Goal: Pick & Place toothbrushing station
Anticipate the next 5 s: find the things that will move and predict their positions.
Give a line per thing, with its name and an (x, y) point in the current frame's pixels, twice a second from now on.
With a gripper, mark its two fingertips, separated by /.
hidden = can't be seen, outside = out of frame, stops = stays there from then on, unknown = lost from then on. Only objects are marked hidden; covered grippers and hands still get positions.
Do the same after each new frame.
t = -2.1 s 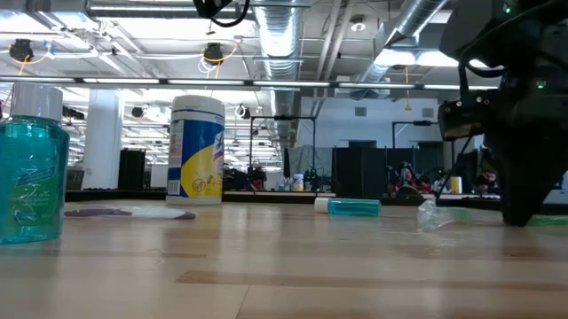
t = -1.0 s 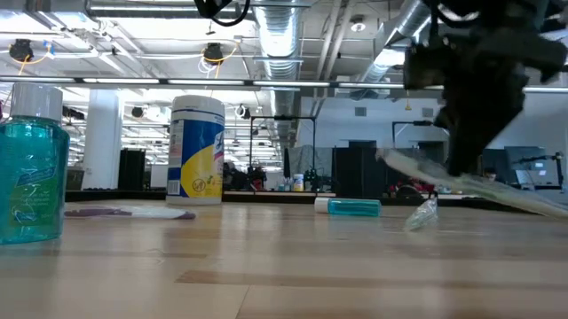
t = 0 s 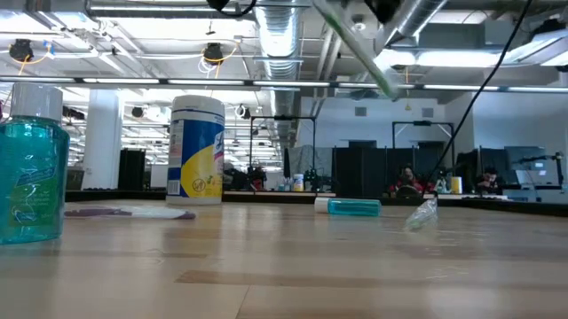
green toothbrush in clear wrapper: (342, 31) (335, 11) hidden (278, 10) (253, 5) (251, 6) (250, 6) (241, 4) (220, 2) hidden hidden
robot's right gripper: (329, 1)/(329, 1) outside outside outside outside outside outside outside outside (351, 7)/(351, 13) (398, 42)/(398, 45)

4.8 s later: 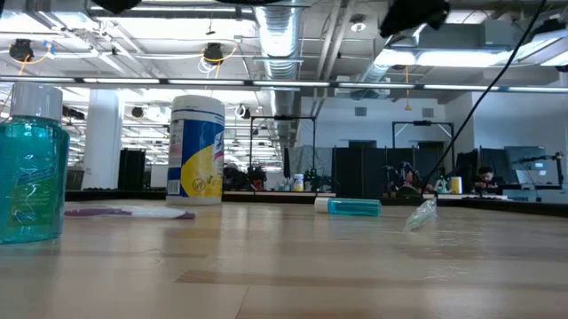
robot's right gripper: (380, 29)/(380, 34) (405, 37)/(405, 41) (412, 28)/(412, 31) stops

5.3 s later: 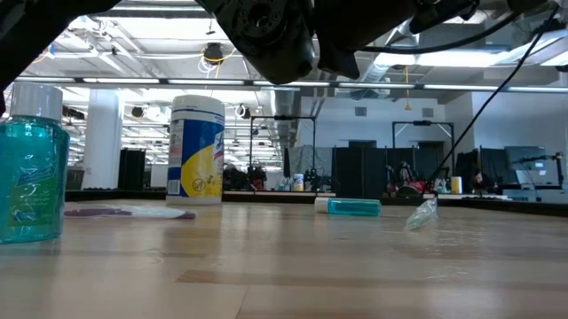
robot's left gripper: outside outside outside outside (197, 116)/(197, 113) (127, 159)/(128, 158) (108, 160)/(108, 159) (69, 174)/(69, 174) (66, 170)/(66, 171) (33, 162)/(32, 161) outside
robot's right gripper: (412, 29)/(412, 33) (412, 29)/(412, 33) (413, 29)/(413, 32) (413, 29)/(413, 32) (411, 30)/(412, 33) (405, 39)/(405, 42) stops

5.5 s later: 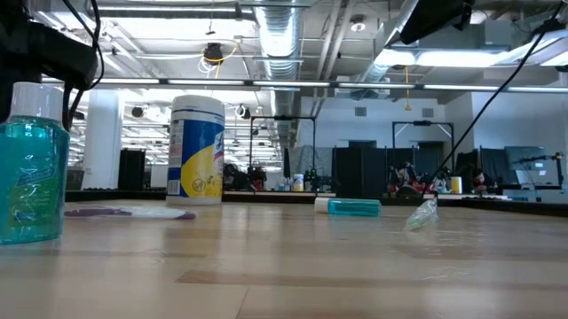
purple toothbrush in clear wrapper: (121, 213) (121, 213) (122, 213) (122, 213) (123, 211) (137, 175) (154, 131) (196, 103) (246, 81) (260, 66) (262, 68)
robot's left gripper: (0, 165)/outside outside outside outside outside (2, 175)/(2, 175) (50, 110)/(50, 110) (115, 74)/(115, 74) (170, 45)/(170, 45) (181, 33)/(181, 33) (186, 28)/(186, 28)
robot's right gripper: (402, 40)/(404, 43) (402, 40)/(404, 43) (402, 40)/(404, 43) (402, 40)/(404, 43) (403, 40)/(404, 43) (403, 40)/(404, 43) (401, 28)/(400, 32) (368, 27)/(365, 31) (327, 24)/(323, 27) (297, 1)/(292, 5) outside/(255, 3)

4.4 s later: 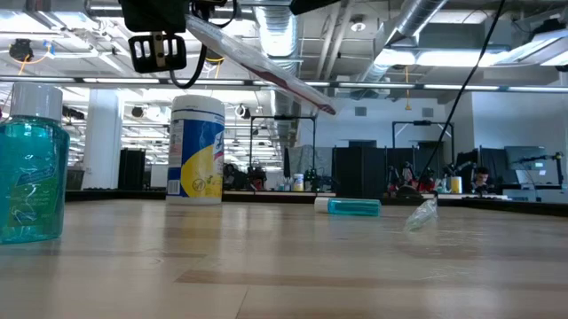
purple toothbrush in clear wrapper: (259, 66) (262, 67) (264, 69) (268, 67) (273, 58) (281, 56) (299, 56) (348, 44) (424, 28) (497, 16) (539, 18)
robot's left gripper: (180, 33)/(180, 33) (185, 29)/(185, 29) (190, 24)/(190, 24) (207, 19)/(207, 19) (211, 8)/(211, 8) (214, 6)/(214, 6) outside (209, 15)/(209, 13) (221, 3)/(221, 1) outside outside
robot's right gripper: (300, 11)/(296, 14) (274, 14)/(261, 19) (247, 13)/(238, 17) (243, 33)/(235, 33) (242, 55)/(235, 53) (235, 60)/(235, 60) (240, 59)/(239, 59) (284, 34)/(284, 34) outside outside outside

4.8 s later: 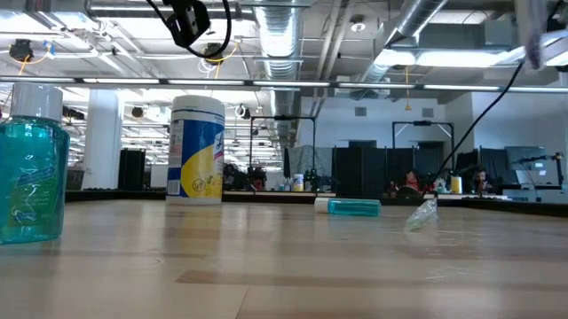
purple toothbrush in clear wrapper: (530, 16) (552, 21) hidden hidden hidden hidden hidden hidden hidden hidden hidden

